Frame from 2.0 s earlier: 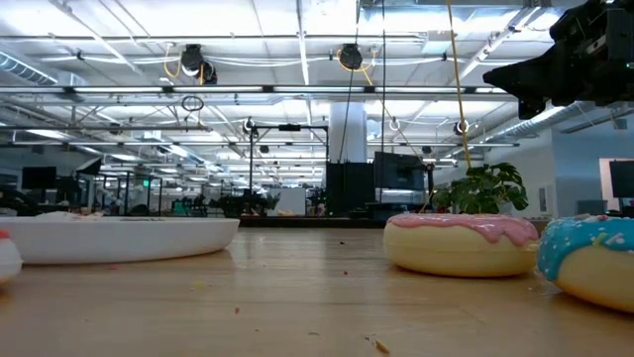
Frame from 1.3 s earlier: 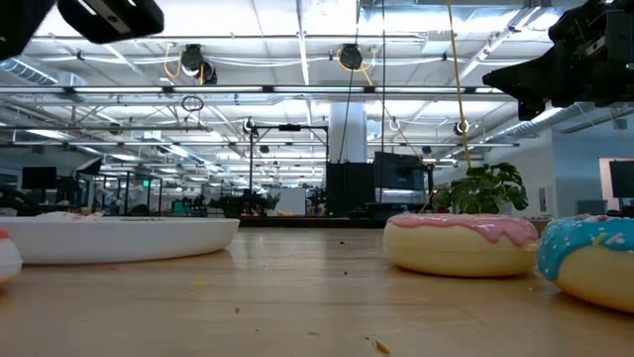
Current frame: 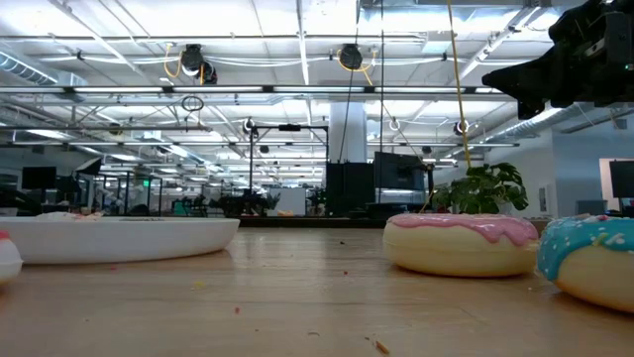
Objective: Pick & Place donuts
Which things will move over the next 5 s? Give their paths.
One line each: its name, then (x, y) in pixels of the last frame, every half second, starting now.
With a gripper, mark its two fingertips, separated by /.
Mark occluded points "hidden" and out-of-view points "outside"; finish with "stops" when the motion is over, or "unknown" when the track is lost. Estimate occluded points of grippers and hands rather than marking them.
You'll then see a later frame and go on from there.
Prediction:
small blue frosted donut: hidden hidden hidden hidden hidden hidden hidden hidden hidden (201, 55) (206, 160)
robot's left gripper: outside outside outside outside outside outside outside outside outside (204, 64)/(198, 49) (209, 164)/(198, 166)

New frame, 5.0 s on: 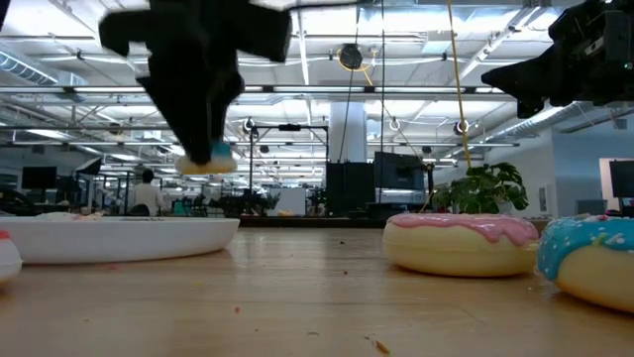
small blue frosted donut: (206, 160) (188, 203) (178, 222) stops
robot's left gripper: (209, 164)/(198, 166) (188, 227)/(171, 236) (182, 217)/(157, 229) (174, 152)/(147, 149) (89, 46)/(72, 26) (75, 21)/(71, 17) (90, 17)/(89, 16) (114, 7)/(111, 5) (107, 92)/outside (85, 149)/outside (63, 169)/outside

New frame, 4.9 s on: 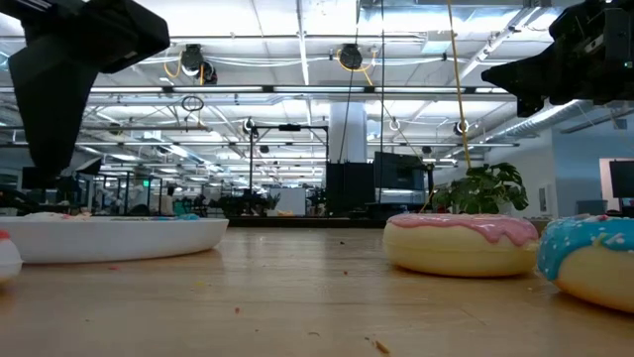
red and white frosted donut: (3, 258) (3, 258) (3, 258) (3, 258) hidden hidden hidden (3, 109) hidden hidden hidden
robot's left gripper: (57, 170)/outside (62, 170)/outside (53, 175)/outside (28, 235)/outside (18, 278)/outside (20, 278)/outside outside (63, 4)/outside outside outside outside

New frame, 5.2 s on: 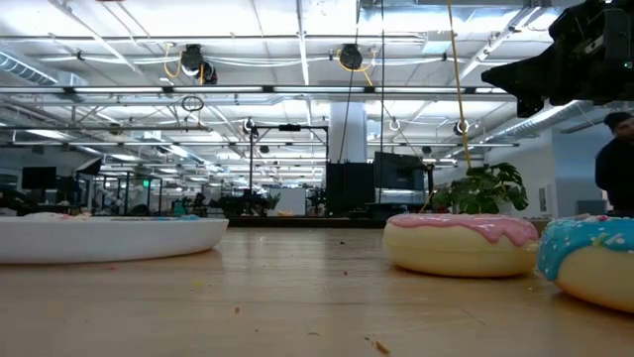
red and white frosted donut: hidden hidden (86, 179) (78, 228) (82, 230) stops
robot's left gripper: (127, 1)/outside (125, 112)/(97, 95) (112, 204)/(75, 199) (111, 247)/(64, 254) (135, 219)/(63, 222) (143, 102)/(76, 68) outside (129, 11)/(129, 11) outside (133, 49)/(133, 49) (149, 64)/(148, 64)
robot's right gripper: (487, 78)/(487, 78) (487, 78)/(487, 78) (487, 78)/(487, 78) (487, 78)/(487, 78) (487, 78)/(487, 78) (487, 78)/(487, 78) (487, 80)/(487, 80) (487, 80)/(487, 80) (486, 78)/(486, 78) (485, 77)/(485, 77) (484, 61)/(484, 61)

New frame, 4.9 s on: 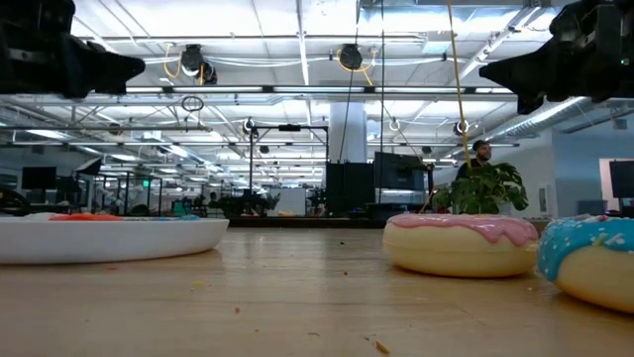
robot's right gripper: (485, 71)/(485, 71) (472, 54)/(472, 54) (474, 7)/(474, 7) (624, 11)/(624, 11) outside outside outside outside outside outside (488, 36)/(487, 37)

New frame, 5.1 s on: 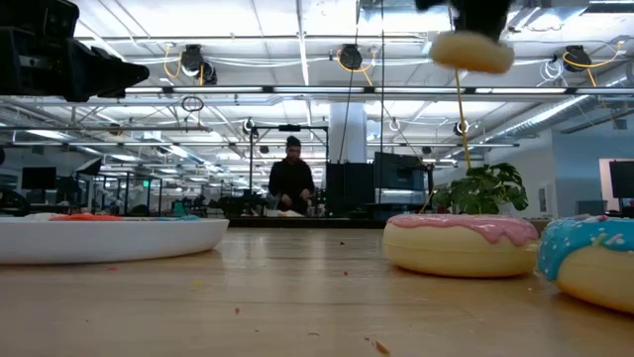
chocolate drizzled donut: (472, 52) (467, 180) (473, 196) (479, 209) (482, 212) (489, 219) (485, 225) stops
robot's right gripper: (470, 57)/(470, 58) (457, 170)/(457, 170) (469, 199)/(469, 199) (471, 199)/(471, 199) (477, 199)/(478, 200) (482, 192)/(483, 194) (489, 124)/(487, 128) (477, 74)/(476, 76) (431, 118)/(431, 118) (383, 103)/(383, 104) (402, 159)/(387, 163)

